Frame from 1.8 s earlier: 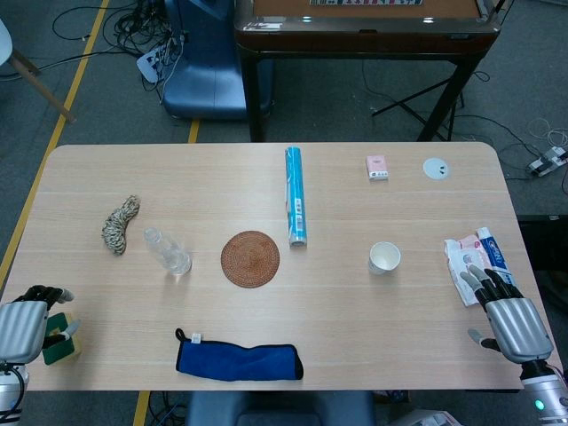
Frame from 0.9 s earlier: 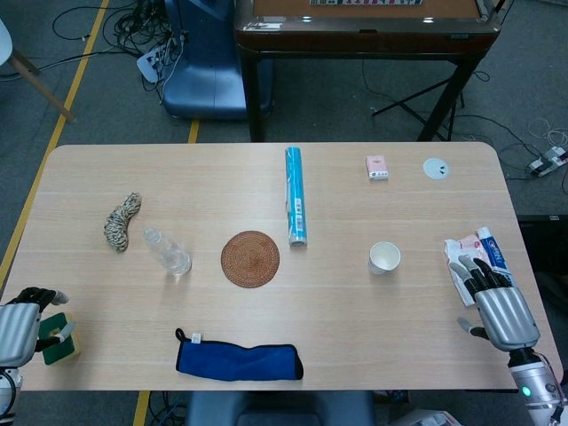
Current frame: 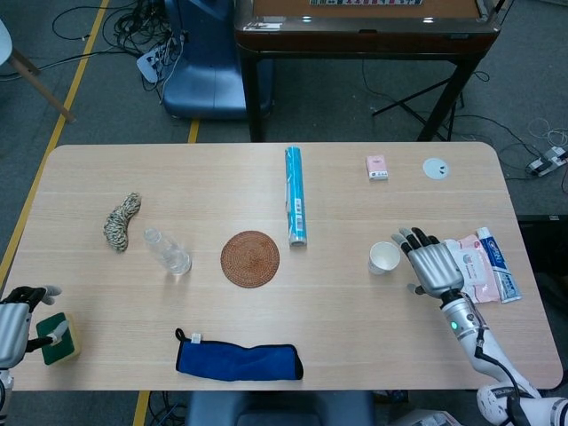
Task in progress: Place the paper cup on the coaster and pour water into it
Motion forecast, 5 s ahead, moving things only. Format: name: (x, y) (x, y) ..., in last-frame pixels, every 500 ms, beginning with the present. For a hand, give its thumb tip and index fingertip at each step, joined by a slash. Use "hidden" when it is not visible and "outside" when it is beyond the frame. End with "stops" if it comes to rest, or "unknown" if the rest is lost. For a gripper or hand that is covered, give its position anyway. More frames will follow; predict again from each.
white paper cup: (383, 258) (383, 258) (383, 258) (383, 259) (380, 259) (353, 249) (316, 246) (287, 248) (269, 250) (255, 253) (249, 253)
right robot hand: (408, 286)/(392, 235) (396, 282)/(373, 233) (392, 279)/(371, 235) (389, 277)/(370, 241) (384, 273)/(368, 243) (354, 261)/(340, 233) (316, 258)/(300, 230) (289, 258)/(271, 232) (272, 262)/(252, 236) (260, 266)/(237, 237) (259, 266)/(226, 230)

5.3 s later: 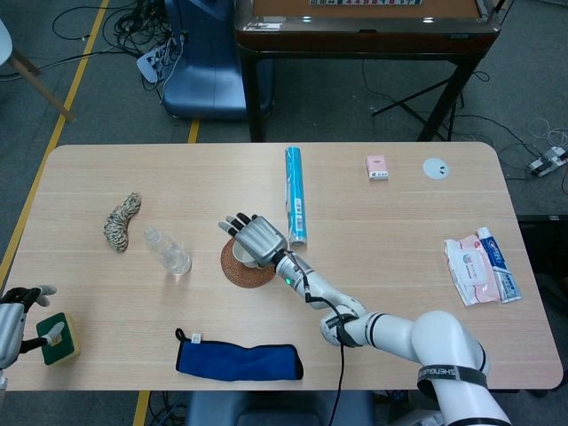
left robot hand: (63, 323)/(57, 290) (65, 324)/(59, 291) (70, 323)/(64, 293) (77, 319)/(71, 291) (81, 310)/(72, 274) (98, 293)/(87, 247) (123, 271)/(110, 219) (145, 269)/(132, 217) (162, 269)/(151, 221) (174, 269)/(164, 223) (181, 270)/(176, 231)
right robot hand: (259, 265)/(218, 224) (271, 269)/(231, 226) (321, 276)/(286, 229) (391, 288)/(368, 238) (434, 304)/(425, 256) (450, 310)/(445, 264) (452, 311)/(448, 267) stops

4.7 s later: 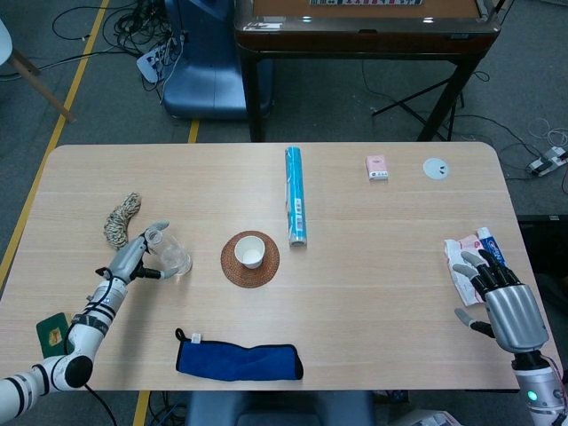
clear plastic water bottle: (169, 252) (173, 255) (173, 255) (172, 253) (169, 247) (164, 244) (166, 244) (171, 244) (179, 241) (189, 240) (191, 239)
left robot hand: (177, 269)/(169, 224) (183, 271)/(180, 235) (184, 268)/(179, 240) (185, 265)/(178, 241) (181, 261)/(173, 232) (172, 259)/(163, 228) (171, 261)/(165, 228) (173, 262)/(169, 227) (180, 258)/(177, 225) (190, 258)/(189, 223) (193, 257)/(192, 220)

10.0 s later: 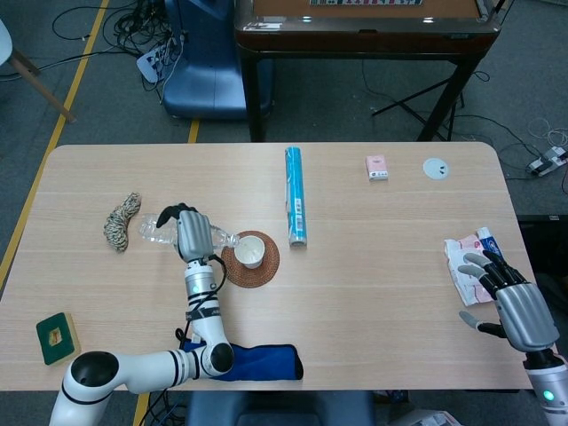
clear plastic water bottle: (188, 233) (186, 234) (187, 237) (192, 239) (190, 239) (183, 239) (177, 242) (170, 244) (165, 249) (164, 252) (164, 253)
left robot hand: (197, 254)/(197, 217) (195, 254)/(195, 218) (195, 255)/(195, 219) (198, 256)/(197, 220) (194, 256)/(191, 221) (188, 258)/(180, 223) (186, 260)/(173, 227) (182, 258)/(164, 229) (180, 258)/(159, 233) (178, 262)/(157, 237) (178, 263)/(157, 240)

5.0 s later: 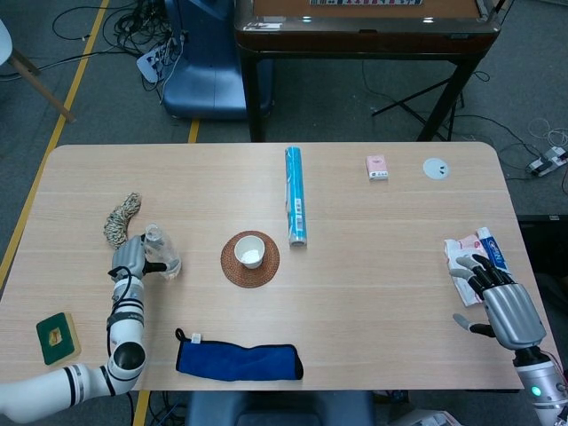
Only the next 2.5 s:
left robot hand: (178, 263)/(157, 240) (179, 265)/(160, 238) (179, 264)/(155, 231) (177, 267)/(154, 226) (163, 275)/(144, 230) (132, 281)/(115, 229)

